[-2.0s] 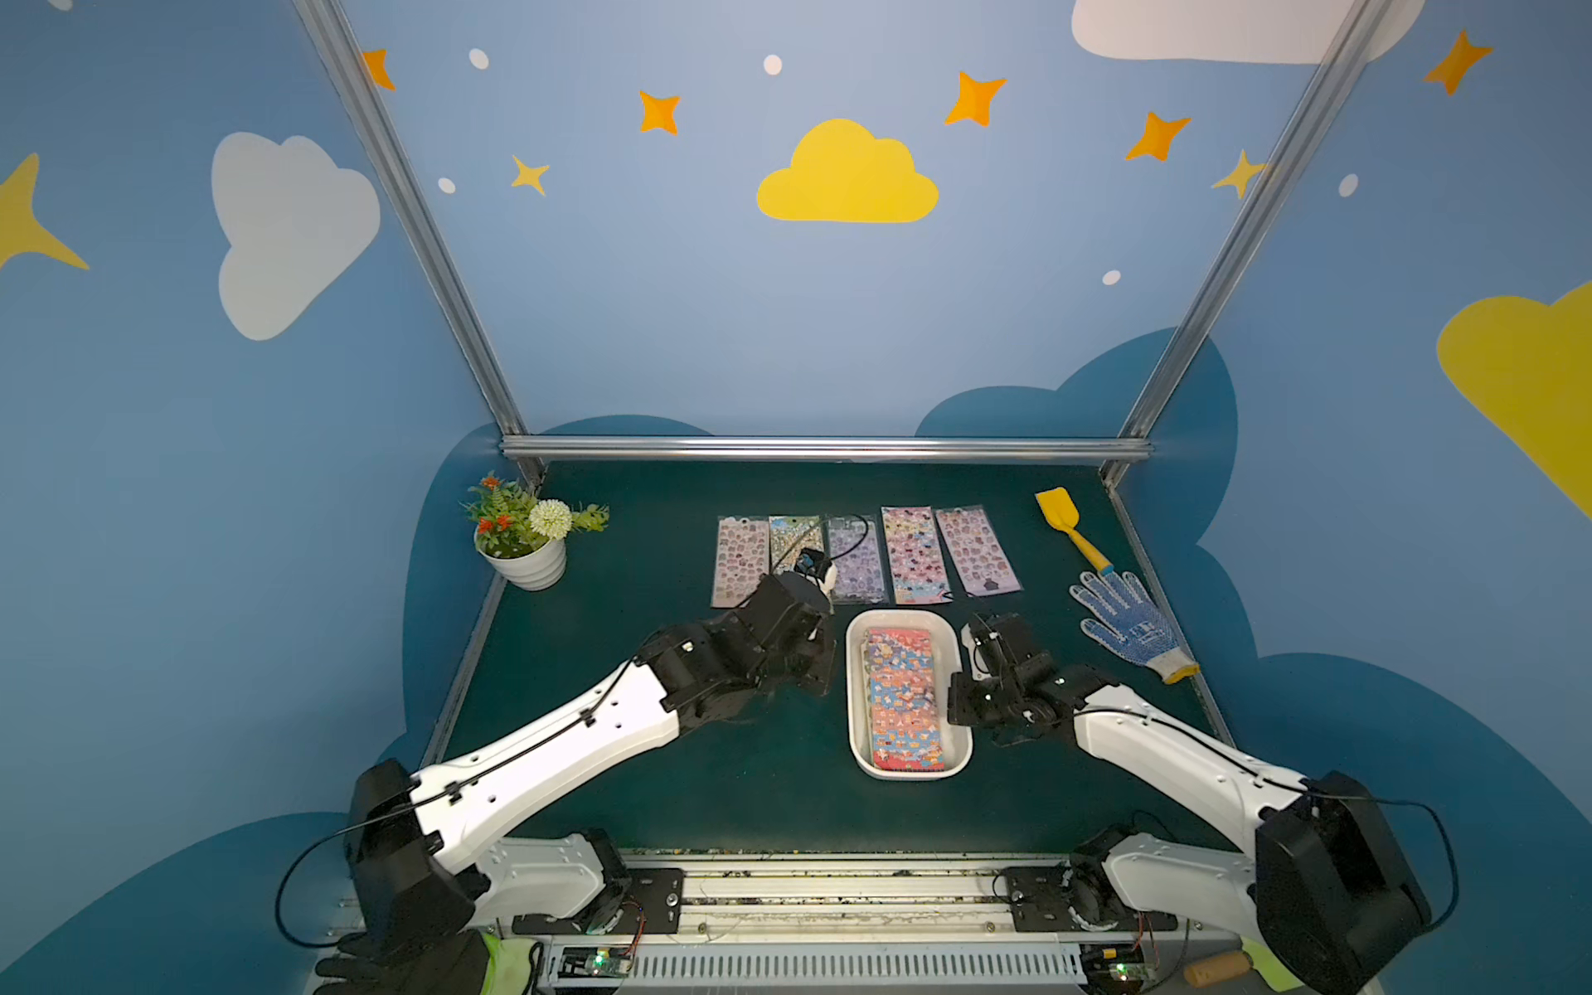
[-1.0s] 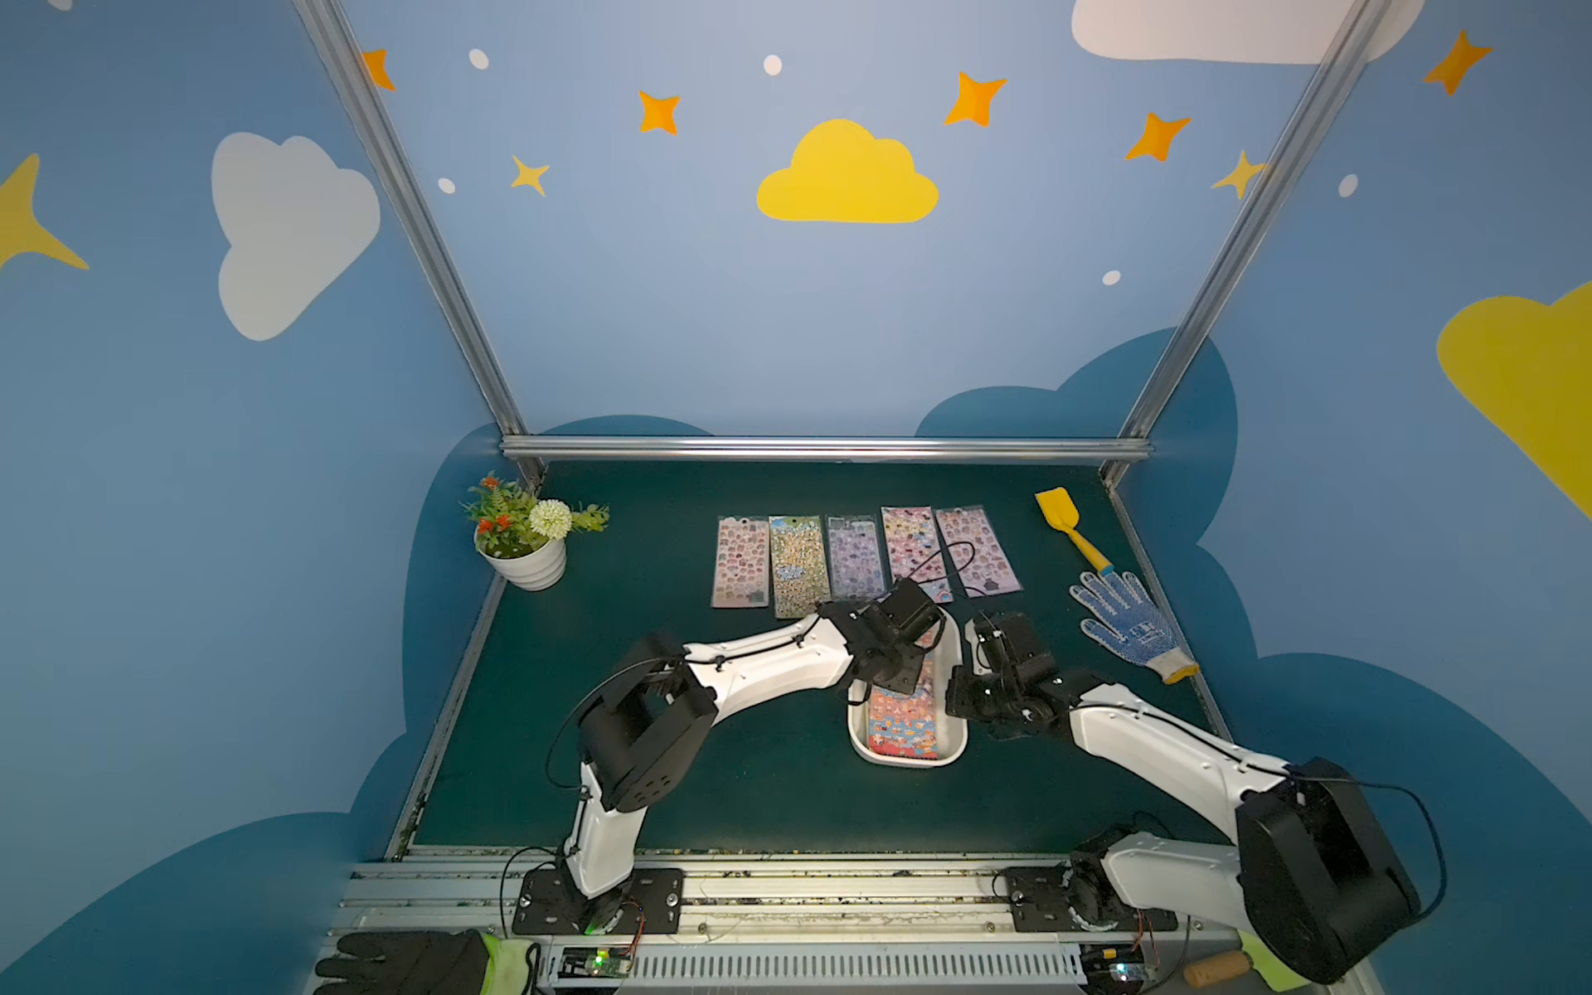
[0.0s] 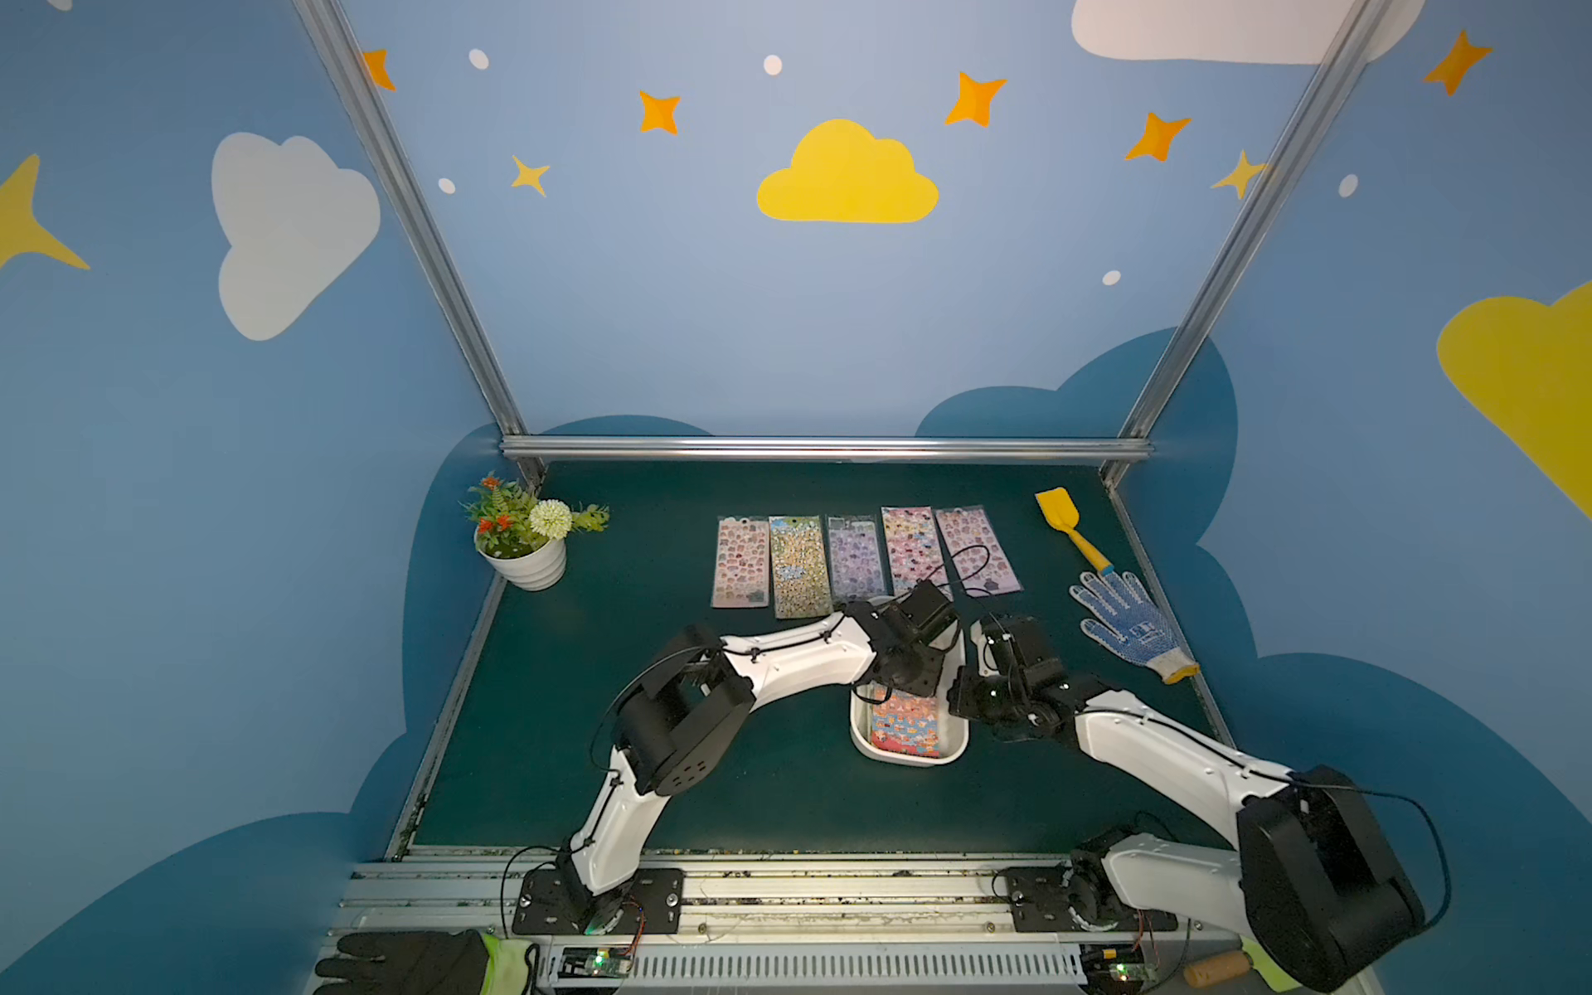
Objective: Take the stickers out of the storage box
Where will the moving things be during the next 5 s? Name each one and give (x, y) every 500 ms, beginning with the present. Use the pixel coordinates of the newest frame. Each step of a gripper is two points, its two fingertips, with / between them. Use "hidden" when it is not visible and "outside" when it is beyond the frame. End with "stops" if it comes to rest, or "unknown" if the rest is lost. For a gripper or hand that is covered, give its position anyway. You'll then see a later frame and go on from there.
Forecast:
robot's left gripper: (913, 671)/(931, 678) (907, 651)/(928, 659) (881, 644)/(917, 658) (873, 645)/(914, 659) (885, 651)/(922, 663) (884, 654)/(922, 665) (873, 650)/(918, 663) (866, 646)/(915, 659) (872, 654)/(917, 663) (879, 657)/(915, 663) (889, 657)/(910, 660)

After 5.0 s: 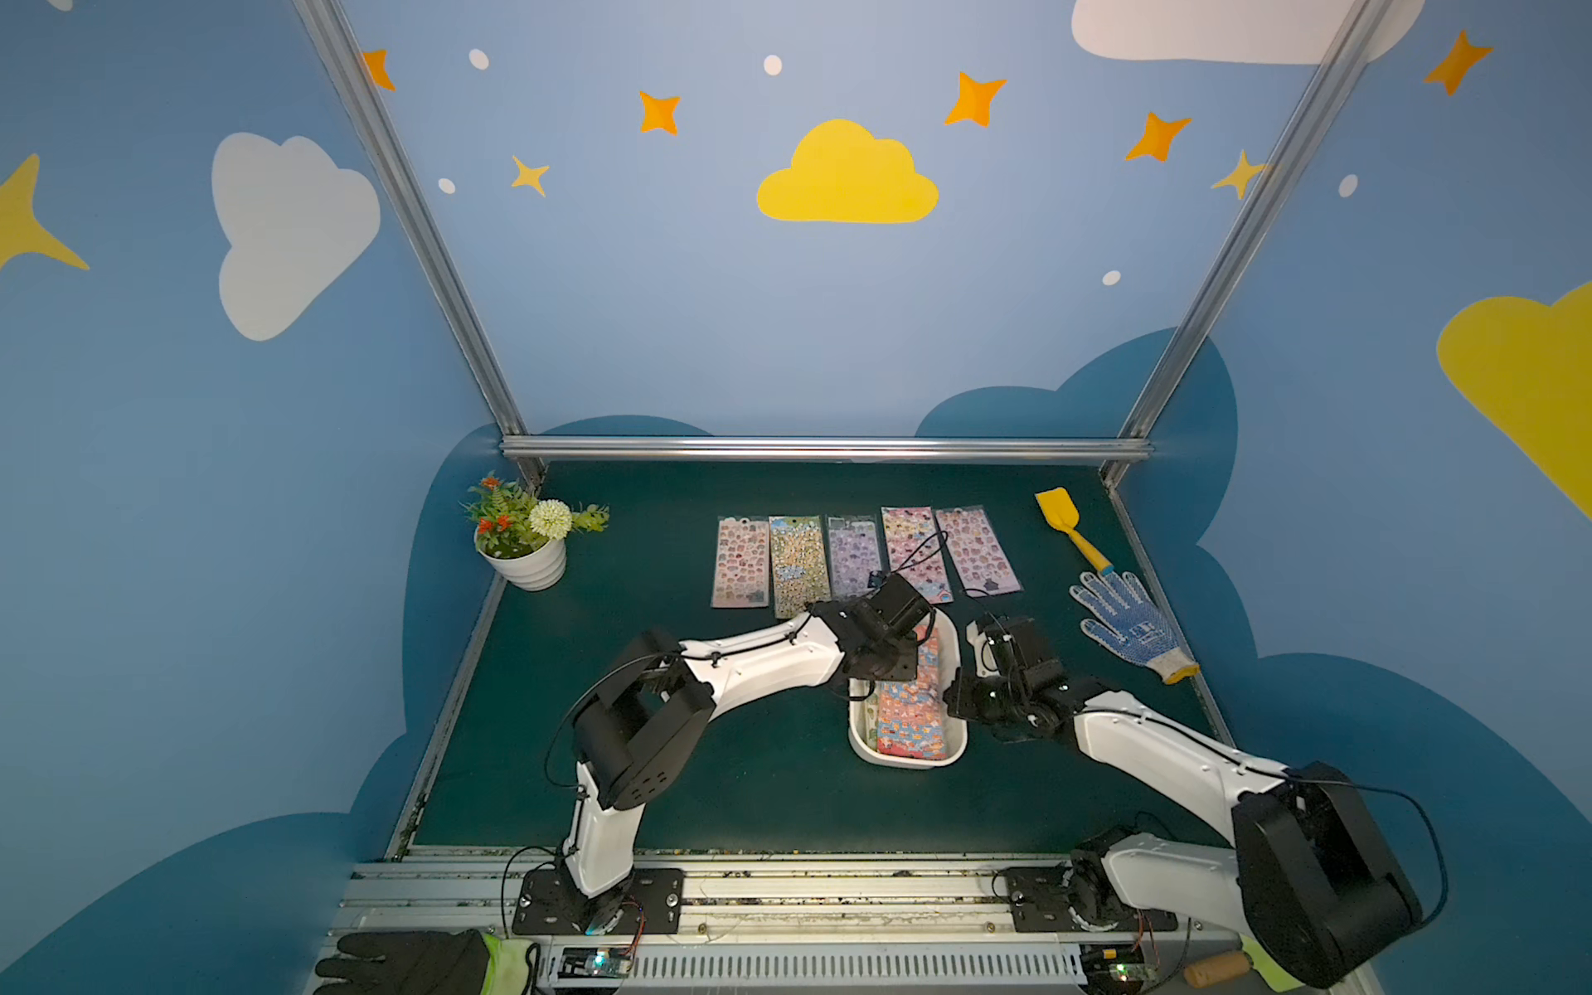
white storage box: (908, 689) (908, 689) (908, 689) (908, 687) (904, 693) (886, 710) (876, 717) (868, 719) (861, 722) stops
red and blue sticker sheet: (913, 692) (915, 689) (913, 684) (909, 670) (867, 628) (764, 590) (717, 578) (689, 548) stops
green sticker sheet: (900, 692) (900, 692) (900, 692) (900, 692) (894, 700) (876, 717) (864, 722) (858, 725) stops
robot's left gripper: (889, 657)/(910, 660) (901, 653)/(913, 654) (905, 654)/(905, 654) (906, 633)/(906, 633) (866, 597)/(867, 597) (739, 560)/(739, 560) (688, 551)/(688, 550) (675, 512)/(675, 512) stops
robot's right gripper: (945, 696)/(946, 696) (945, 696)/(946, 696) (944, 696)/(945, 696) (946, 695)/(946, 695) (942, 700)/(943, 700) (925, 716)/(926, 716) (913, 717)/(914, 717) (906, 718)/(906, 718) (898, 718)/(898, 718) (886, 720)/(887, 720) (883, 718)/(884, 718)

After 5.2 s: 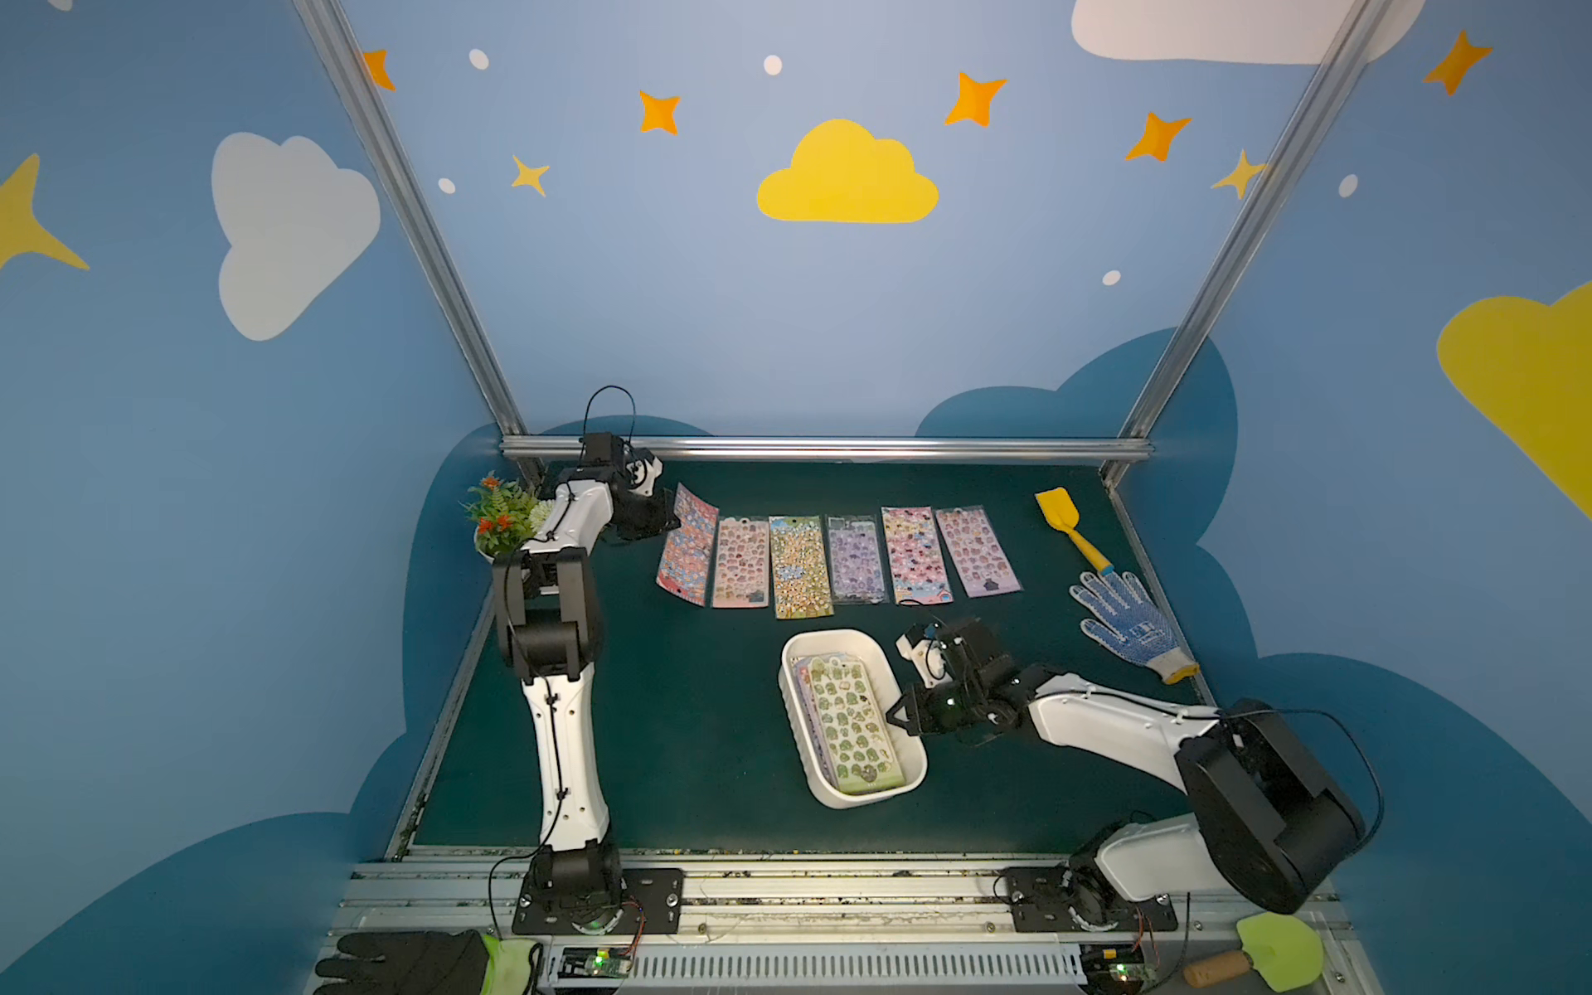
white storage box: (853, 719) (866, 714) (887, 701) (913, 674) (926, 680) stops
green sticker sheet: (853, 724) (868, 721) (888, 709) (915, 682) (929, 688) stops
pale pink sticker sheet: (846, 724) (861, 721) (882, 709) (910, 682) (924, 688) stops
robot's left gripper: (676, 521)/(676, 521) (665, 532)/(680, 530) (645, 493)/(674, 491) (726, 446)/(760, 452) (852, 615)/(881, 628) (889, 649)/(923, 662) (894, 653)/(932, 667) (896, 653)/(932, 664) (905, 649)/(927, 655) (922, 646)/(930, 648) (925, 647)/(925, 647)
robot's right gripper: (889, 716)/(889, 716) (904, 714)/(905, 714) (923, 710)/(924, 710) (958, 679)/(959, 679) (980, 682)/(981, 682) (976, 696)/(977, 696) stops

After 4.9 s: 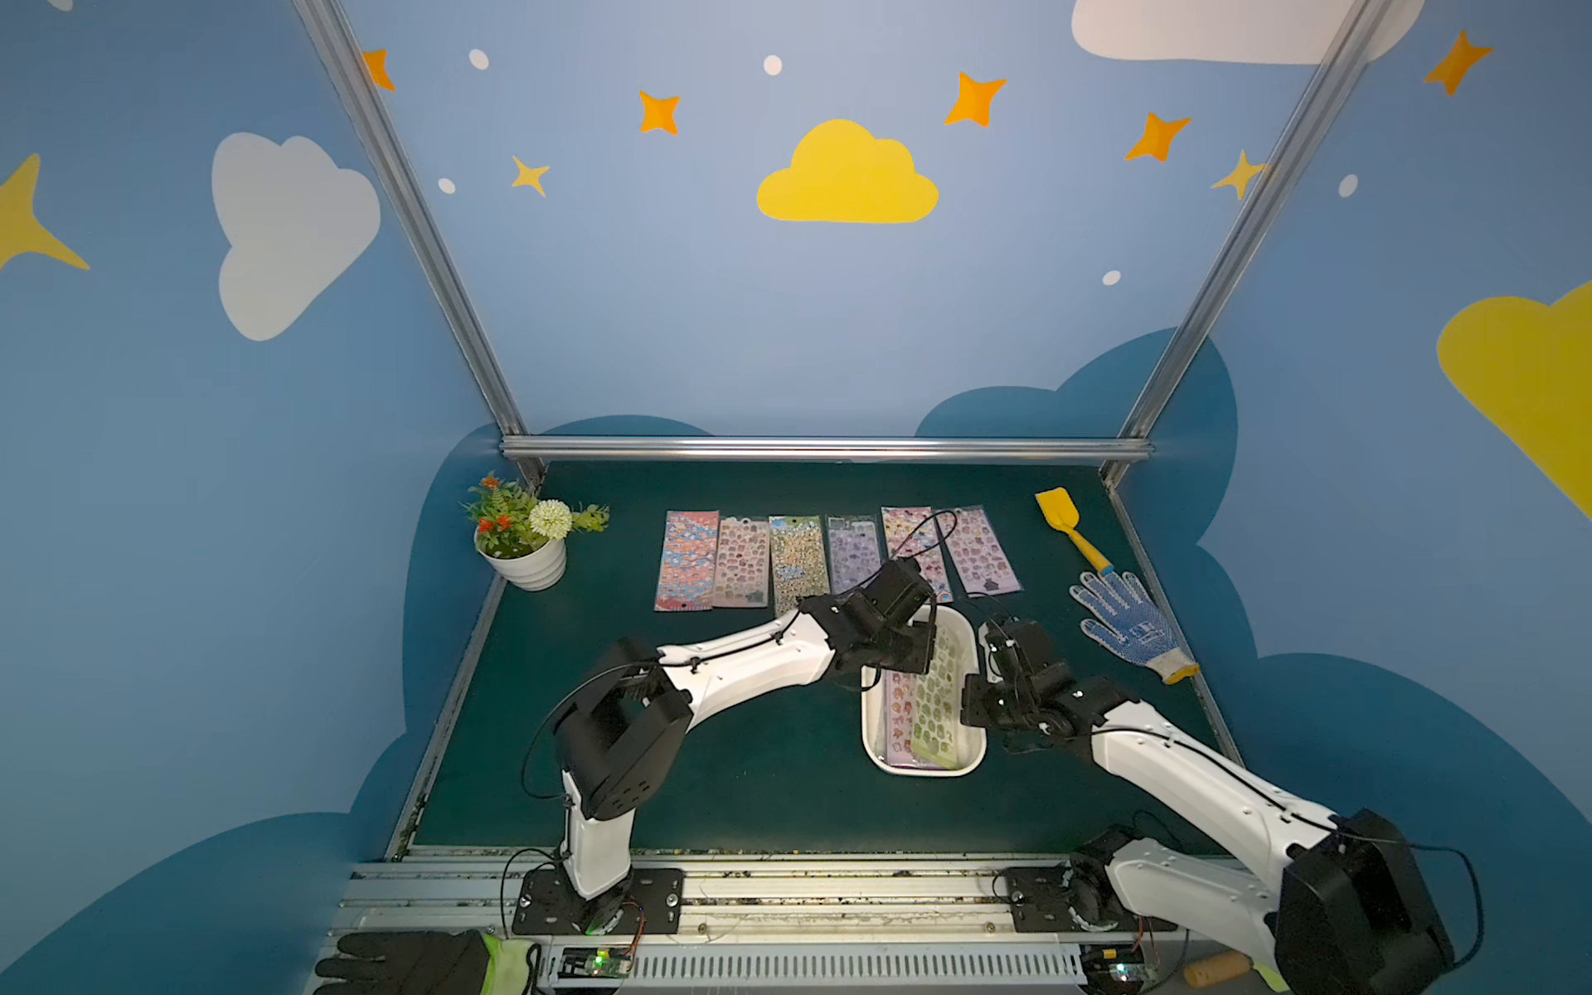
green sticker sheet: (938, 694) (915, 679) (856, 647) (749, 649) (689, 662) (670, 674) stops
pale pink sticker sheet: (920, 699) (920, 699) (918, 696) (907, 700) (900, 709) (895, 710) (892, 711) (890, 712) (889, 713) (888, 713) (900, 698)
robot's left gripper: (925, 647)/(925, 647) (916, 623)/(916, 623) (849, 602)/(849, 602) (716, 596)/(716, 596) (675, 619)/(675, 619) (653, 639)/(653, 639) (654, 632)/(654, 632) (647, 637)/(647, 637) (625, 635)/(642, 632) (618, 582)/(649, 575) (707, 575)/(739, 577)
robot's right gripper: (966, 698)/(967, 698) (966, 698)/(967, 698) (963, 697)/(964, 697) (954, 700)/(955, 700) (947, 706)/(948, 706) (943, 706)/(943, 707) (940, 708)/(941, 708) (937, 709)/(938, 709) (936, 709)/(937, 709) (935, 711)/(936, 711) (947, 696)/(948, 696)

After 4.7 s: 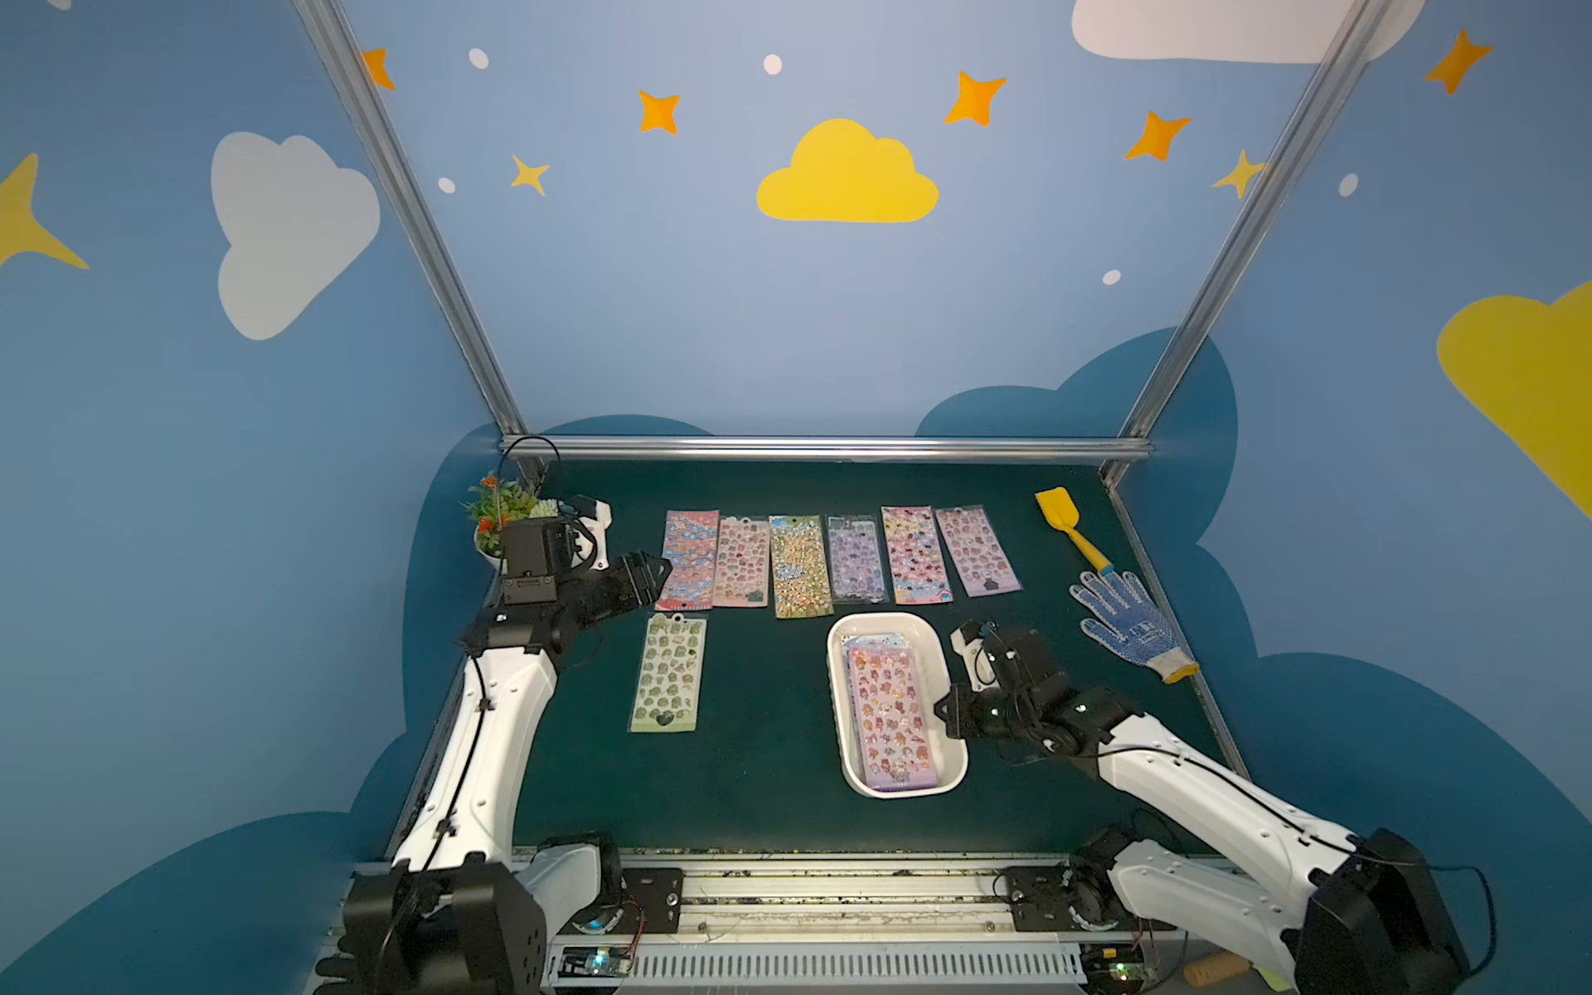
white storage box: (895, 706) (910, 682) (918, 688) (925, 695) (933, 701) (929, 704) (925, 706) stops
pale pink sticker sheet: (888, 711) (908, 689) (915, 696) (923, 702) (930, 709) (928, 710) (926, 711) stops
robot's left gripper: (638, 572)/(670, 565) (741, 596)/(775, 604) (827, 631)/(863, 648) (870, 624)/(907, 635) (881, 646)/(910, 651) (900, 667)/(909, 669) (914, 678)/(921, 679) (922, 679)/(941, 683) (911, 658)/(940, 665) (884, 658)/(920, 665) (886, 657)/(921, 663)
robot's right gripper: (936, 707)/(937, 707) (955, 685)/(955, 685) (964, 691)/(965, 691) (971, 700)/(972, 700) (977, 705)/(978, 705) (973, 705)/(974, 705) (970, 708)/(971, 708) (961, 706)/(962, 706) stops

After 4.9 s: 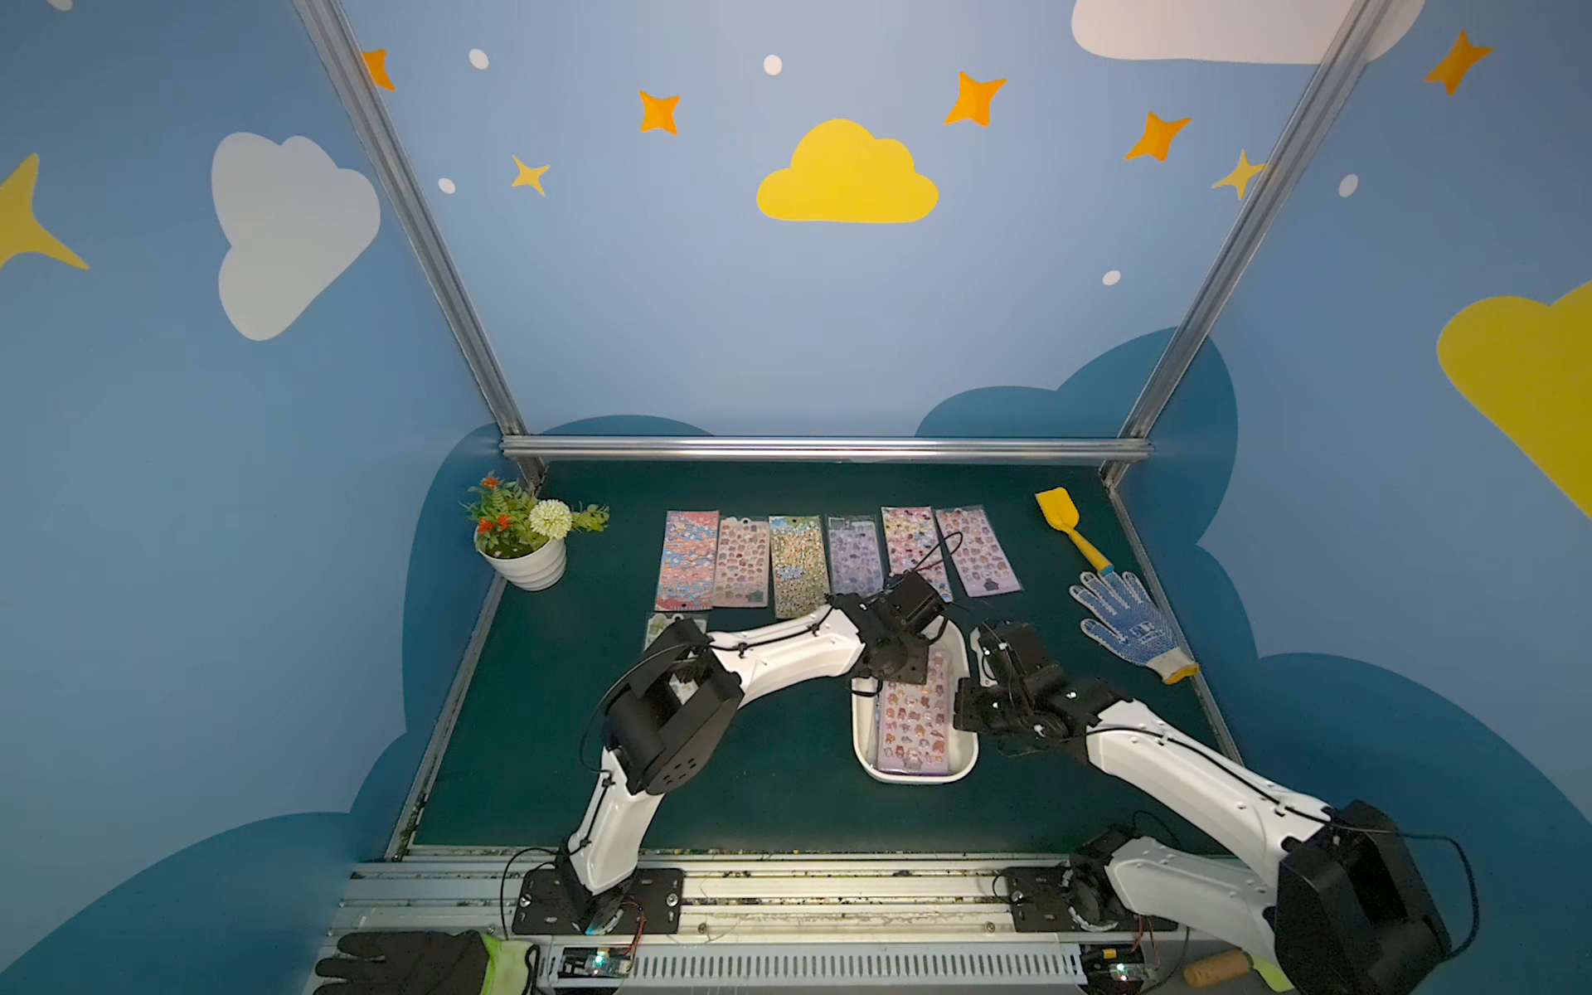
pale pink sticker sheet: (915, 706) (913, 706) (915, 705) (918, 704) (921, 701) (923, 699) (914, 687) (879, 666) (831, 657) (789, 663) (747, 668)
robot's left gripper: (885, 658)/(920, 665) (885, 657)/(922, 664) (892, 659)/(919, 664) (905, 653)/(921, 656) (913, 654)/(921, 655) (921, 643)/(921, 643) (913, 628)/(913, 628) (888, 608)/(888, 608) (788, 595)/(788, 595) (737, 600)/(737, 600) (732, 611)/(732, 611)

